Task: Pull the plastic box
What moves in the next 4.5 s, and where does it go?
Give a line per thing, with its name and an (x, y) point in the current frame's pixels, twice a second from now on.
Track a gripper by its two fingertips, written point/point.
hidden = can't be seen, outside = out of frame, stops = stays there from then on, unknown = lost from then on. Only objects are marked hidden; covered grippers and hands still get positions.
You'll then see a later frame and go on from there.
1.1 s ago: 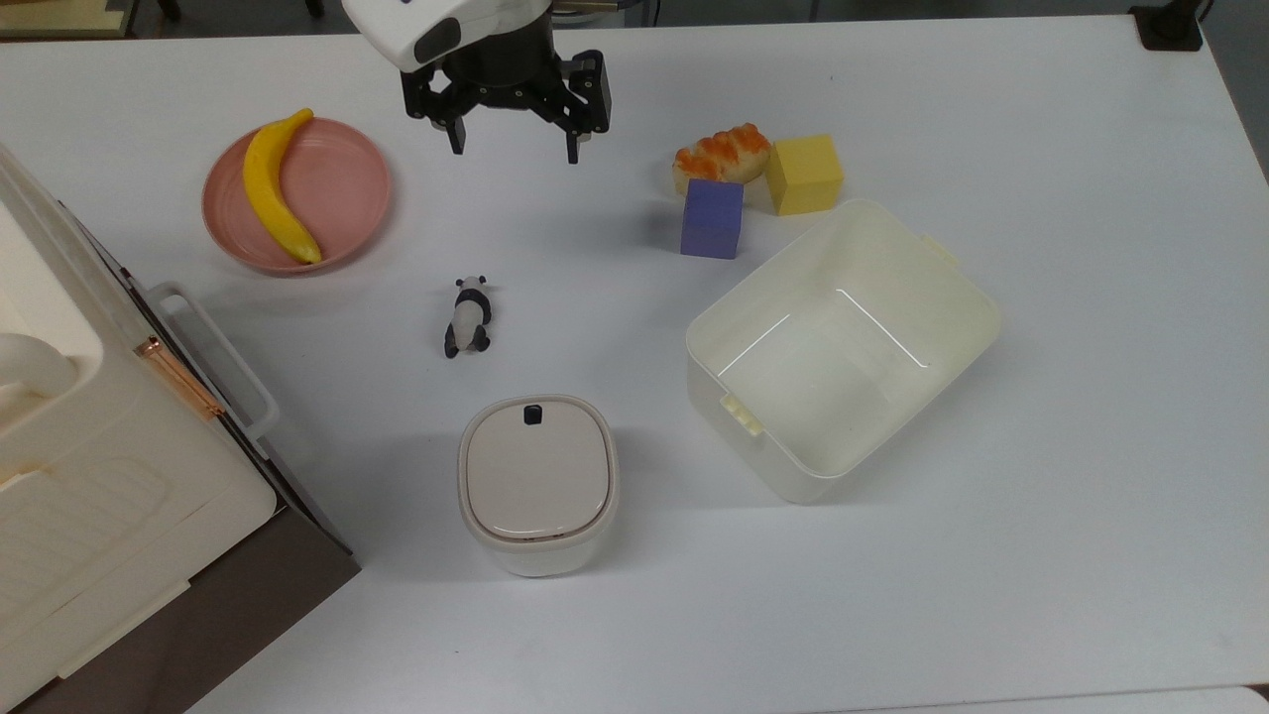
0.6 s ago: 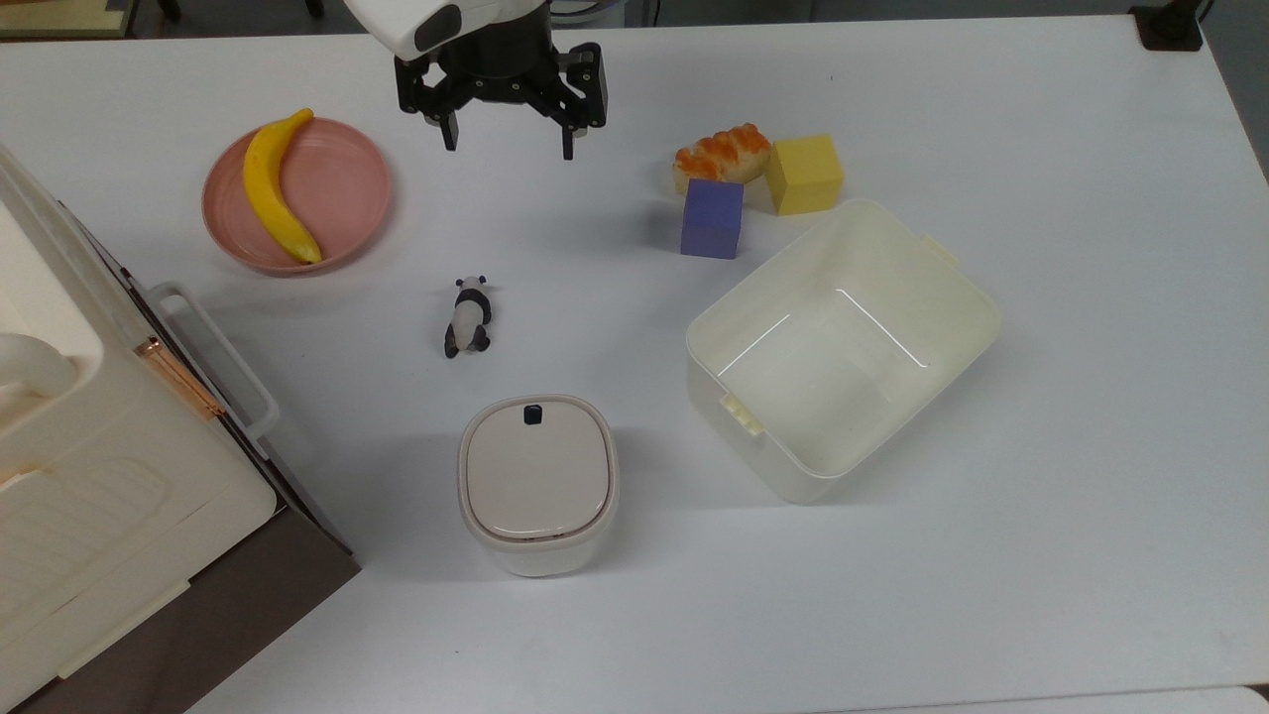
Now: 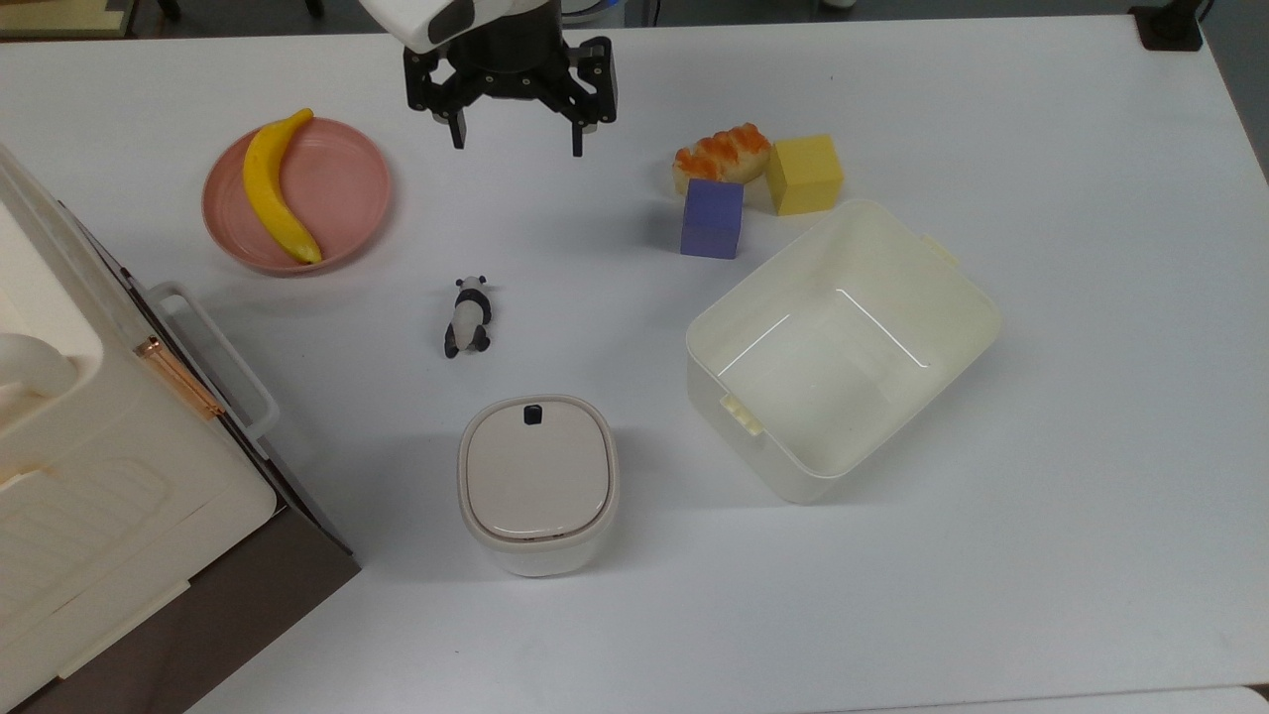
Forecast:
translucent plastic box: (841, 349) (841, 349) (841, 349) (852, 354) (871, 362) (874, 363) (872, 361) (851, 346) (805, 323) (805, 323)
gripper: (467, 144)/(574, 150) (488, 145)/(595, 150) (562, 150)/(664, 154) (662, 234)/(757, 221) (740, 320)/(821, 287) (741, 307)/(813, 261) (809, 333)/(862, 279) (767, 300)/(810, 239) (709, 293)/(761, 235) (651, 202)/(752, 179)

